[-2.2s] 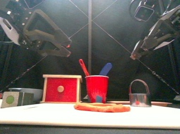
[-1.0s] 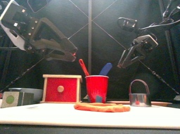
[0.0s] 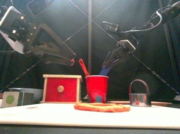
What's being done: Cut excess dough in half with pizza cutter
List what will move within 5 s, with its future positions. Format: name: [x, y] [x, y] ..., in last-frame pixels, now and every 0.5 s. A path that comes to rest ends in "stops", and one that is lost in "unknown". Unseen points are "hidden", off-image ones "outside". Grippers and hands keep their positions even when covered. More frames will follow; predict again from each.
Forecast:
pizza cutter with blue handle and red wheel: [100, 83] [100, 83] [102, 77] [110, 68] [118, 59] [107, 61] [97, 62] [93, 67] [85, 80] [82, 82] [82, 81]
robot's left gripper: [58, 53] [57, 55] [56, 55] [63, 50] [74, 36] [86, 45] [84, 56] [84, 60] [76, 70] [75, 70] [74, 68]
robot's right gripper: [109, 62] [108, 66] [111, 58] [135, 31] [138, 37] [121, 39] [116, 35] [116, 38] [117, 56] [117, 59] [118, 60]

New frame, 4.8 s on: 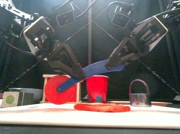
pizza cutter with blue handle and red wheel: [82, 81] [83, 83] [86, 87] [97, 88] [110, 88] [123, 89] [139, 88] [151, 87] [156, 76] [155, 60] [163, 56]
robot's left gripper: [74, 66] [75, 70] [76, 76] [78, 79] [91, 85] [108, 85] [124, 85] [136, 86] [141, 73] [131, 55] [115, 49]
robot's right gripper: [118, 58] [121, 64] [123, 69] [125, 71] [138, 77] [155, 72] [171, 68] outside outside outside outside

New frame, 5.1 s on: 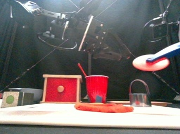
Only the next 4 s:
pizza cutter with blue handle and red wheel: [165, 56] [167, 87] [166, 88] [166, 88] [165, 88] [164, 89] [163, 94] [163, 106] [163, 106]
robot's left gripper: [113, 48] [101, 46] [99, 45] [98, 47] [98, 48] [96, 49] [95, 52] [95, 52] [89, 49]
robot's right gripper: outside outside outside outside outside outside outside outside [160, 40]

